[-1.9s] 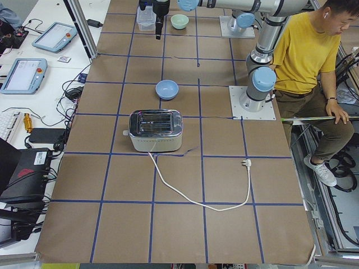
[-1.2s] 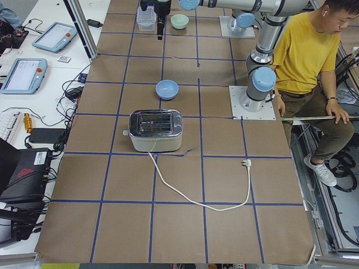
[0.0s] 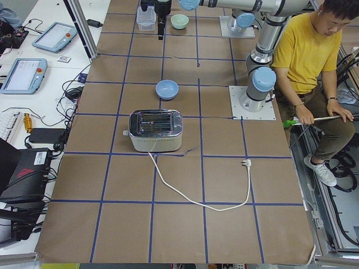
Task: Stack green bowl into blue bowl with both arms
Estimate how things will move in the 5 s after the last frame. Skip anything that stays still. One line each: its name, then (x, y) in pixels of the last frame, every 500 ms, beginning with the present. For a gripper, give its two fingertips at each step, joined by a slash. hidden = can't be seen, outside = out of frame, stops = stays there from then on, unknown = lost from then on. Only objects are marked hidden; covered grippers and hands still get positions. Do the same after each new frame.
blue bowl: (167, 90) (167, 90) (167, 90) (167, 90) (167, 90) (167, 90) (167, 90) (167, 90) (165, 82) (161, 70) (160, 58)
left gripper: (161, 40)/(161, 38) (161, 40)/(161, 38) (161, 41)/(161, 38) (162, 41)/(162, 39) (162, 41)/(162, 39) (162, 54)/(162, 51) (164, 74)/(164, 70) (165, 94)/(165, 89) (163, 92)/(163, 88) (161, 80)/(161, 77) (161, 66)/(161, 65)
right gripper: outside outside outside outside outside outside outside (171, 13)/(170, 11) (173, 16)/(172, 13) (175, 21)/(174, 18) (177, 23)/(176, 21)

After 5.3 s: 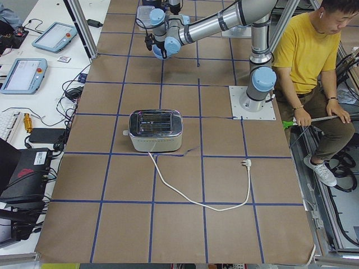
green bowl: (179, 21) (175, 17) (172, 13) hidden (163, 31) (164, 35) (167, 41) (168, 47) (168, 51) stops
left gripper: (165, 58)/(164, 57) (167, 58)/(166, 56) (167, 57)/(165, 54) (159, 50)/(157, 47) (159, 46)/(157, 43) (163, 47)/(161, 44) (164, 51)/(162, 48) (163, 53)/(160, 50) (161, 53)/(158, 50) (162, 51)/(160, 48) (162, 49)/(162, 46)
right gripper: (177, 23)/(176, 21) (173, 18)/(173, 17) (168, 16)/(168, 14) (160, 21)/(159, 19) (158, 28)/(157, 26) (160, 36)/(160, 34) (162, 42)/(162, 40) (164, 45)/(163, 43) (164, 45)/(163, 42) (163, 40)/(162, 37) (162, 35)/(162, 32)

